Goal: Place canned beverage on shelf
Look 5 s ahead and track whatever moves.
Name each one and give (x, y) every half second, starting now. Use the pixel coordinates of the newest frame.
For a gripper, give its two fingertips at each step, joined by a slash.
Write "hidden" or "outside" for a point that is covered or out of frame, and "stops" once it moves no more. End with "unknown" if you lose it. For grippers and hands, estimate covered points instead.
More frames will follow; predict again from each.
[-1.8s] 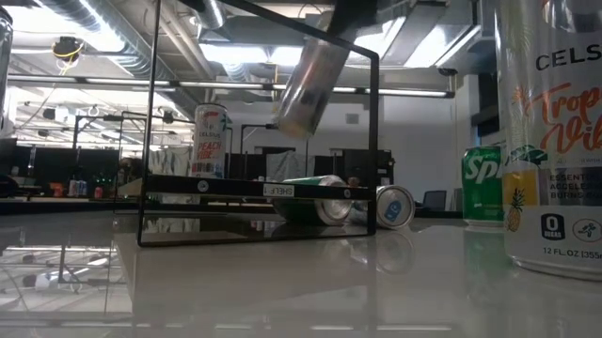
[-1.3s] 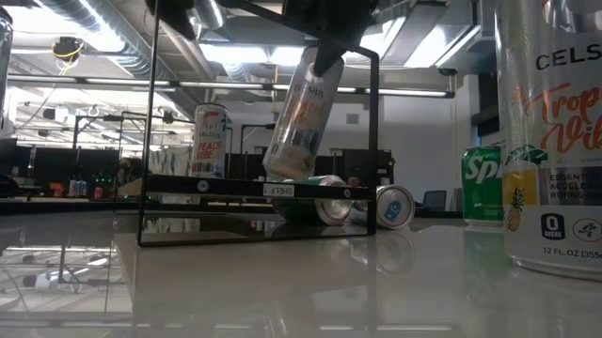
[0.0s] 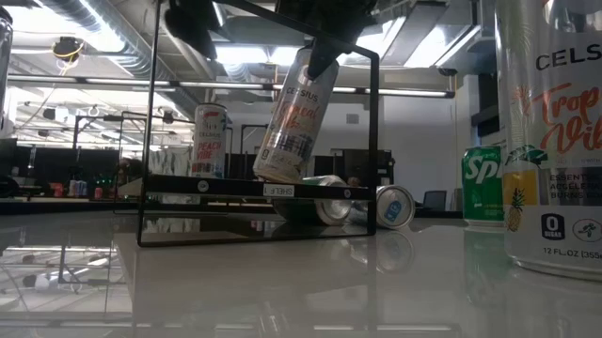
white Celsius Tropical Vibe can: (296, 115) (297, 116) (297, 116) (330, 163) stops
blue and silver can: (382, 207) (382, 207) (382, 207) (389, 207) (397, 207) (403, 207) stops
robot's left gripper: (218, 62)/(219, 36) (222, 87)/(221, 69) (207, 68)/(200, 41) (206, 67)/(198, 40) (205, 67)/(197, 40) (206, 67)/(197, 40) (209, 65)/(202, 38) (212, 64)/(206, 34) (215, 62)/(210, 31) (219, 60)/(214, 28) (219, 60)/(215, 28)
robot's right gripper: (313, 80)/(302, 102) (313, 81)/(303, 102) (316, 80)/(302, 108) (321, 79)/(307, 108) (354, 48)/(337, 79) (393, 65)/(375, 92) (402, 127)/(387, 148) (422, 147)/(403, 169) (429, 153)/(403, 175) (421, 165)/(398, 182) (397, 165)/(380, 181)

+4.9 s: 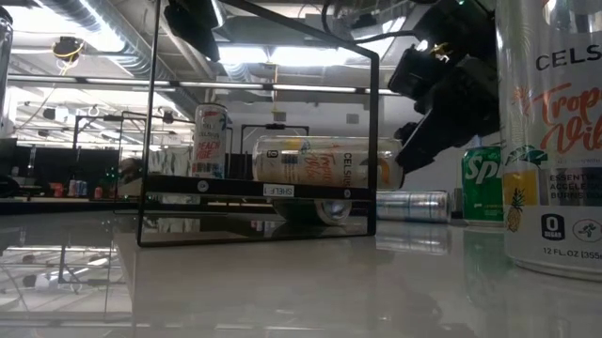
white Celsius Tropical Vibe can: (329, 163) (329, 163) (329, 163) (329, 163) (327, 159) (326, 130) (326, 95) (325, 78) (324, 90) (323, 97) (319, 101)
blue and silver can: (404, 207) (400, 207) (397, 207) (394, 207) stops
black metal frame shelf: (256, 136) (256, 136) (256, 136) (256, 136) (254, 136) (254, 136) (253, 136) (251, 136) (245, 135) (241, 134) (240, 133)
robot's left gripper: (219, 60)/(215, 28) (219, 60)/(215, 28) (219, 60)/(215, 28) (219, 59)/(215, 28) (221, 58)/(217, 26) (240, 46)/(236, 10) (236, 64)/(242, 41) (244, 94)/(255, 79) (245, 125)/(255, 120) (253, 125)/(265, 120) (258, 132)/(271, 128)
robot's right gripper: (397, 165)/(380, 182) (399, 164)/(381, 182) (389, 161)/(373, 178) (387, 169)/(374, 182) (386, 162)/(377, 177) (386, 98)/(378, 121) (380, 44)/(371, 72) (373, 54)/(366, 81) (369, 53)/(361, 82) (365, 51)/(358, 80) (352, 43)/(345, 73)

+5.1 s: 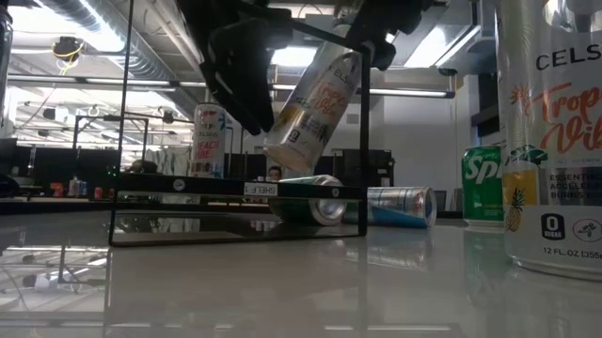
white Celsius Tropical Vibe can: (318, 101) (311, 110) (306, 111) (305, 110) (309, 108) (312, 107) stops
robot's left gripper: (258, 133)/(271, 130) (261, 143)/(272, 144) (262, 141)/(274, 144) (263, 139)/(275, 144) (262, 139)/(273, 144) (252, 119)/(260, 117) (235, 73)/(241, 57) (232, 67)/(242, 45) (235, 65)/(246, 42) stops
robot's right gripper: (347, 45)/(341, 75) (331, 45)/(326, 75) (323, 43)/(319, 73) (322, 43)/(318, 73) (321, 30)/(315, 74) (324, 10)/(312, 50) outside/(304, 16) outside/(305, 7) (333, 16)/(291, 39) (331, 42)/(293, 67) (331, 42)/(293, 67)

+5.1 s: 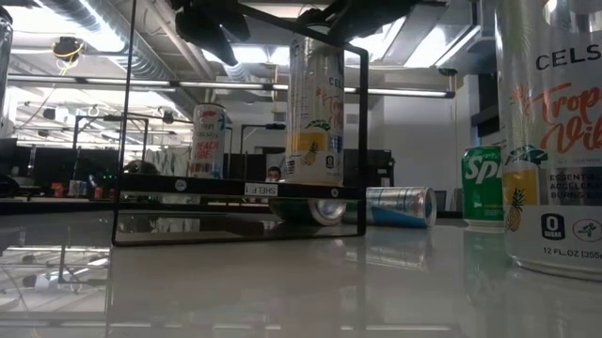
white Celsius Tropical Vibe can: (316, 106) (316, 106) (316, 106) (311, 107) (295, 109) (280, 111) (286, 112) (291, 112) (290, 111) (296, 110) (299, 108)
robot's left gripper: (236, 64)/(246, 40) (236, 64)/(246, 40) (236, 64)/(246, 40) (236, 64)/(246, 40) (232, 66)/(241, 44) (235, 43)/(242, 20) stops
robot's right gripper: (330, 41)/(293, 66) (317, 30)/(287, 62) (324, 39)/(297, 72) (317, 48)/(300, 71) (292, 52)/(285, 70) (276, 54)/(279, 73) (286, 61)/(290, 83) (283, 58)/(291, 82) (282, 48)/(292, 75) (286, 43)/(299, 71) (292, 42)/(305, 71)

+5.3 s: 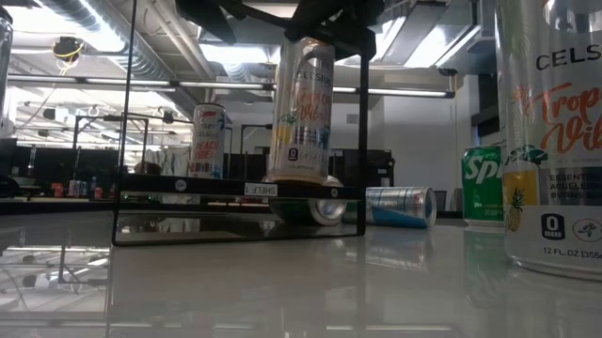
robot's left gripper: (235, 43)/(243, 19) (235, 43)/(243, 19) (235, 42)/(243, 18) (235, 42)/(243, 18) (234, 17)/outside outside outside outside outside outside outside
robot's right gripper: (293, 42)/(306, 71) (293, 42)/(306, 71) (292, 42)/(306, 72) (290, 36)/(308, 76) (287, 26)/(305, 68) (291, 21)/(300, 57) (290, 6)/(288, 35) stops

